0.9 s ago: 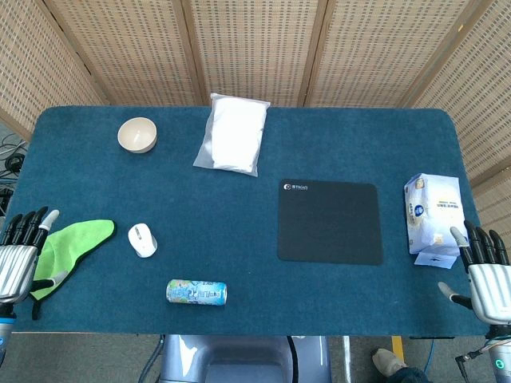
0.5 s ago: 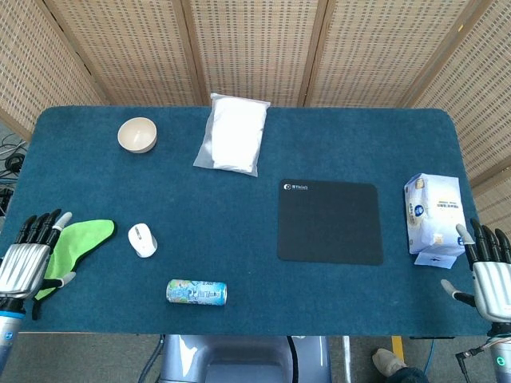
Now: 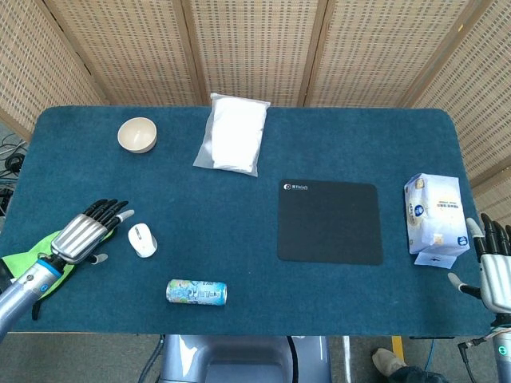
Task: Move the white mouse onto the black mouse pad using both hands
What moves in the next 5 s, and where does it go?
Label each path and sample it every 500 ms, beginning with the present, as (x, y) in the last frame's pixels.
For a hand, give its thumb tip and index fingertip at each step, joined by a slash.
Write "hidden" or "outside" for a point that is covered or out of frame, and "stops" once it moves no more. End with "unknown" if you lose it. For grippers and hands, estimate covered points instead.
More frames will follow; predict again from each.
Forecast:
white computer mouse: (142, 240) (142, 240) (148, 235) (183, 227) hidden (224, 231) stops
left robot hand: (106, 256)/(133, 211) (130, 251)/(160, 221) (141, 247)/(163, 227) (176, 235)/(196, 224) (222, 247)/(240, 242) (217, 223)/(248, 214) (166, 203)/(197, 173) (106, 219)/(105, 157) (65, 246)/(54, 183) (70, 249)/(62, 186) (70, 249)/(63, 186)
right robot hand: (450, 274)/(469, 219) (461, 271)/(485, 217) (466, 271)/(493, 218) (468, 270)/(495, 217) (477, 268)/(507, 217) (475, 269)/(504, 218) (455, 265)/(469, 211) (402, 255)/(389, 202) (338, 252)/(303, 212) (278, 249)/(254, 229) (241, 246)/(222, 238)

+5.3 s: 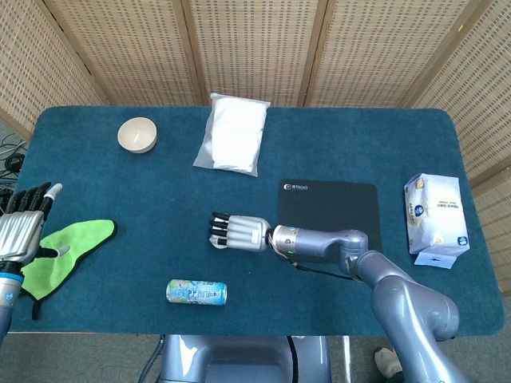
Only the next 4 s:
white computer mouse: (224, 231) (224, 231) (224, 232) (228, 235) hidden (323, 210) (329, 215) (335, 215) (335, 215)
right robot hand: (228, 244)/(211, 239) (228, 243)/(205, 235) (227, 244)/(207, 237) (232, 247)/(214, 242) (284, 224)/(268, 214) (320, 227)/(304, 217) (325, 235)/(305, 223) (332, 236)/(305, 218) (361, 245)/(337, 210)

